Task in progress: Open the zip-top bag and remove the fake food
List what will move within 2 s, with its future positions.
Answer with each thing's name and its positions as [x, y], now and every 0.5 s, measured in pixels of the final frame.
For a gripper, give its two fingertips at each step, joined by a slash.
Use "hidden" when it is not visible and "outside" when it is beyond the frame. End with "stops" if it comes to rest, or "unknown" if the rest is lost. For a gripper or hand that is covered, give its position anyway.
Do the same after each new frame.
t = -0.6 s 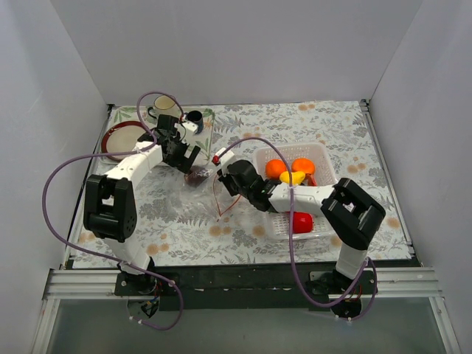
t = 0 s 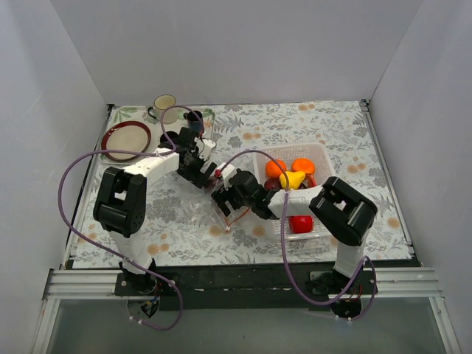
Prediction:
clear zip-top bag with orange zipper: [214, 204] [215, 207] [217, 215] [218, 212] [214, 207]
dark brownish fake food piece: [210, 182] [219, 196] [224, 208] [238, 191] hidden
robot's left gripper: [182, 172]/[202, 185] [191, 181]/[209, 196] [193, 190]/[210, 206] [187, 188]/[204, 205] [179, 172]/[200, 185]
robot's right gripper: [218, 204]/[233, 189] [216, 207]/[230, 189] [218, 210]/[230, 194] [228, 202]/[242, 185] [269, 170]/[294, 158]

